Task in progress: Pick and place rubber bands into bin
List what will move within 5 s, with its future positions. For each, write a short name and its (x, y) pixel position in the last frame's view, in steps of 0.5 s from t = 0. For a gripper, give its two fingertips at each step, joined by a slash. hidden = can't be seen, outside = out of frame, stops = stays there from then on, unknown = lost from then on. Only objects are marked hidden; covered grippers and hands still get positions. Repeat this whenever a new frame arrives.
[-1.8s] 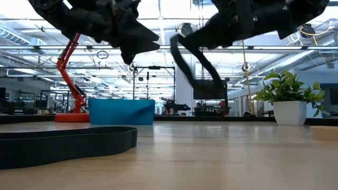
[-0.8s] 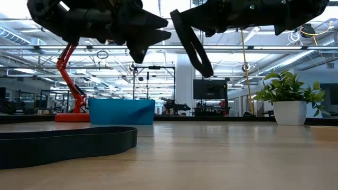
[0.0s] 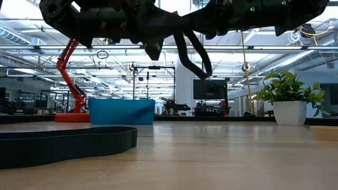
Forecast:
black rubber band: (192, 49) (180, 52) (151, 87) (139, 77) (131, 80) (132, 101) (136, 110) hidden hidden hidden hidden
robot's left gripper: (185, 22)/(184, 22) (184, 30)/(184, 30) (168, 56)/(168, 56) (147, 43)/(147, 42) (140, 65)/(140, 65) (138, 93)/(138, 93) (138, 106)/(139, 106) (139, 104)/(140, 105) stops
robot's right gripper: (177, 23)/(177, 23) (177, 23)/(177, 25) (192, 45)/(189, 54) (245, 18)/(227, 41) (253, 16)/(232, 40) (259, 33)/(239, 53) (254, 55)/(238, 71) (253, 54)/(239, 72) (268, 61)/(254, 77) (257, 56)/(245, 64) (315, 95)/(299, 98)

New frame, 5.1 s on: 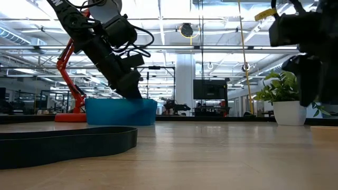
tan rubber band: (325, 133) (325, 133) (325, 134) (317, 127) (276, 93) (201, 42) (196, 46) (191, 50) (186, 54) (179, 51) (179, 55)
robot's left gripper: (139, 103)/(143, 104) (139, 103)/(143, 104) (139, 103)/(143, 104) (145, 96)/(149, 96) (153, 47)/(154, 39) (152, 33)/(152, 21) (160, 51)/(159, 45) (170, 50)/(169, 42) (178, 38)/(177, 30) (179, 33)/(178, 30) (179, 36)/(179, 35)
robot's right gripper: (321, 102)/(304, 104) (337, 137)/(316, 131) (321, 134)/(315, 133) (308, 126)/(307, 126) (230, 62)/(230, 62) (176, 13)/(176, 13) (168, 23)/(168, 23) (168, 22)/(168, 22) (168, 22)/(168, 22) (166, 16)/(166, 16) (167, 17)/(166, 18)

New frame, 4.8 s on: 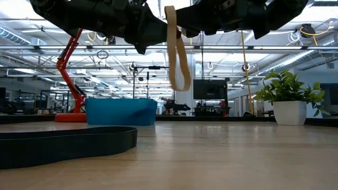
tan rubber band: (177, 49) (182, 64) (167, 71) (147, 75) (135, 86) (126, 101) hidden (127, 105) (127, 104) (127, 104) hidden
robot's left gripper: (179, 35)/(179, 35) (178, 36)/(178, 36) (171, 49)/(171, 49) (145, 54)/(145, 54) (130, 72)/(131, 72) (126, 96)/(126, 96) (122, 107)/(124, 107) (124, 101)/(126, 102) (126, 97)/(127, 97) (126, 97)/(128, 97) (127, 97)/(131, 96)
robot's right gripper: (166, 17)/(166, 17) (170, 19)/(166, 24) (180, 21)/(173, 28) (191, 35)/(183, 42) (192, 37)/(184, 44) (193, 38)/(185, 45) (202, 54)/(193, 60) (201, 49)/(192, 55) stops

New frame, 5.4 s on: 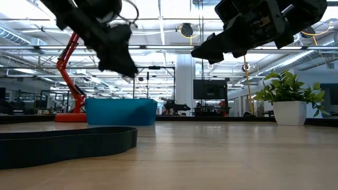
black rubber band: (62, 146) (62, 146) (62, 146) (62, 146) (61, 145) (61, 144) (58, 143) (51, 107) (104, 46) (122, 61) (123, 89)
robot's left gripper: (133, 78)/(137, 74) (121, 53)/(116, 38) (116, 48)/(104, 32) (116, 86)/(100, 75) (119, 122)/(107, 119) (116, 136)/(106, 136) (113, 137)/(111, 136) (93, 85)/(93, 85) (130, 22)/(130, 22) (132, 43)/(132, 43) (131, 86)/(132, 87)

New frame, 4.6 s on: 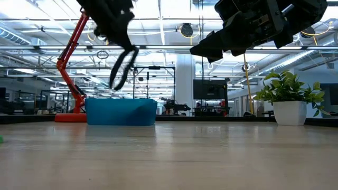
black rubber band: (124, 68) (122, 94) hidden hidden hidden hidden hidden hidden hidden hidden hidden
robot's left gripper: (132, 50)/(132, 50) (130, 96)/(130, 96) (128, 111)/(128, 111) (131, 109)/(132, 111) (131, 109)/(132, 111) (132, 95)/(137, 99) (125, 49)/(120, 39) (82, 45)/(58, 29) (25, 105)/outside (7, 126)/outside outside

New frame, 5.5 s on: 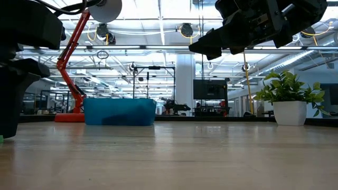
green rubber band: (1, 139) (1, 139) (1, 139) hidden (83, 86) (146, 42) (142, 51) (119, 82) (110, 96) (108, 99) (107, 100)
robot's left gripper: (3, 137)/outside outside outside outside (57, 104)/(56, 104) (176, 25)/(176, 25) (151, 32)/(151, 32) (125, 72)/(125, 72) (113, 89)/(113, 89) (111, 91)/(113, 91) (111, 91)/(114, 91)

